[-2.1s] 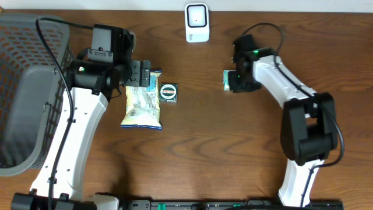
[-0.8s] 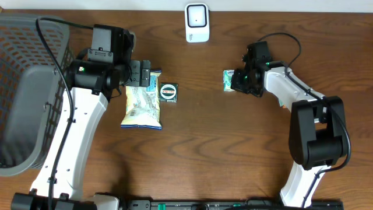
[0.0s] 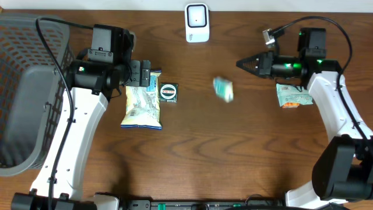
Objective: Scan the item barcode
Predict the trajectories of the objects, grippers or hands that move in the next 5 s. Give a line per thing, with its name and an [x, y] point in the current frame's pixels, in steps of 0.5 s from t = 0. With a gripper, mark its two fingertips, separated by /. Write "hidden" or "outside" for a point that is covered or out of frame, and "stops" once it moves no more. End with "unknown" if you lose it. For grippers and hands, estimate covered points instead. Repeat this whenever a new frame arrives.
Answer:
small teal tissue pack: [223, 89] [229, 115] [231, 123] [232, 124] [245, 121] hidden [244, 120] [239, 117] [234, 115] [232, 114] [231, 115]
robot's right gripper: [237, 64]/[237, 64] [225, 84]/[232, 85] [219, 107]/[221, 106] [230, 126]/[230, 126] [237, 106]/[237, 106] [244, 133]/[244, 133] [255, 129]/[255, 129] [244, 104]/[244, 104] [231, 100]/[232, 100] [235, 100]/[243, 100] [233, 111]/[238, 110]

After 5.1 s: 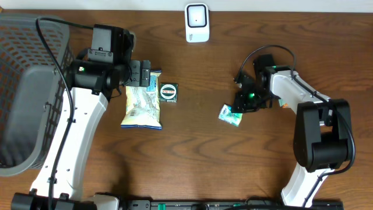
small teal tissue pack: [230, 116] [229, 116] [229, 116] [228, 116] [224, 93] [234, 74] [222, 78] [212, 22] hidden hidden hidden
robot's right gripper: [233, 111]/[237, 111] [233, 112]/[236, 112] [235, 119]/[242, 118] [237, 120]/[237, 120] [227, 101]/[227, 101] [241, 80]/[241, 80] [230, 87]/[230, 87] [221, 23]/[221, 23] [206, 12]/[206, 12] [209, 14]/[209, 14] [210, 23]/[210, 23]

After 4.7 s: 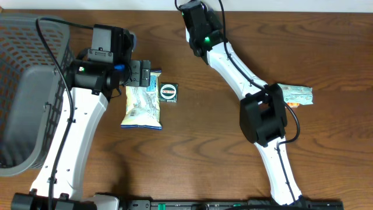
dark green box with round white label: [168, 92] [168, 92] [168, 92] [168, 92] [168, 92] [168, 92] [168, 92] [168, 92] [187, 93] [206, 93] hidden
robot's right gripper: [209, 19]/[209, 19] [230, 23]/[230, 23] [270, 66]/[270, 66] [270, 79]/[280, 81] [235, 65]/[246, 66] [182, 79]/[193, 79] [162, 83]/[170, 83] [162, 93]/[170, 92] [183, 94]/[191, 93] [206, 92]/[214, 88] [206, 116]/[210, 113]

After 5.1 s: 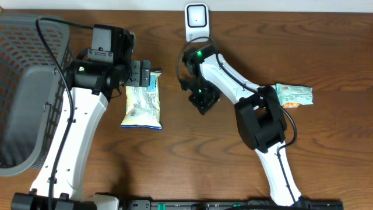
dark green box with round white label: hidden [217, 82] [220, 80] [220, 80] [220, 80] [220, 80] [220, 81] [217, 79] [216, 61] [206, 44] hidden
robot's right gripper: [202, 113]/[207, 109] [203, 91]/[208, 87] [210, 69]/[220, 67] [219, 72]/[231, 68] [207, 76]/[227, 63] [208, 81]/[226, 68] [211, 79]/[221, 72] [207, 71]/[217, 69] [216, 46]/[223, 48] [194, 23]/[207, 17] [192, 1]/outside

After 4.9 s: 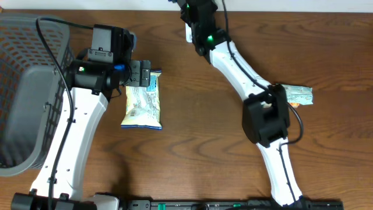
dark green box with round white label: hidden hidden hidden hidden [231, 90] [248, 100] [248, 100] [248, 100] [248, 100] [248, 100] hidden
pale yellow snack bag with blue edges: [142, 99] [142, 99] [142, 99] [142, 99] [142, 99] [142, 99] [142, 99] [142, 99] [141, 100] [144, 100] [167, 91]
robot's right gripper: [192, 0]/outside [193, 8]/outside [192, 11]/[197, 0] [197, 23]/[209, 13] [222, 87]/[235, 82] [235, 87]/[261, 88] [186, 72]/[210, 71] [150, 98]/[169, 99] [142, 101]/[162, 102] [148, 111]/[159, 109] [176, 99]/[191, 97]

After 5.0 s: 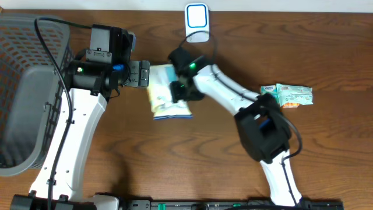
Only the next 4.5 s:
pale yellow snack bag with blue edges: [167, 91] [182, 83] [182, 83] [182, 83] [181, 83] [189, 88] [199, 93] [206, 97] stops
robot's left gripper: [112, 68]/[144, 71] [112, 68]/[144, 71] [112, 68]/[144, 71] [112, 68]/[144, 71] [112, 68]/[144, 71] [112, 68]/[144, 71] [112, 68]/[144, 71] [112, 68]/[144, 71] [112, 68]/[144, 71] [121, 66]/[151, 70]
robot's right gripper: [176, 99]/[191, 97] [184, 81]/[200, 77] [160, 97]/[173, 95] [186, 105]/[203, 103] [186, 71]/[197, 68] [152, 74]/[160, 69] [173, 69]/[182, 67] [205, 74]/[220, 75] [224, 78]/[239, 76] [211, 90]/[222, 85]

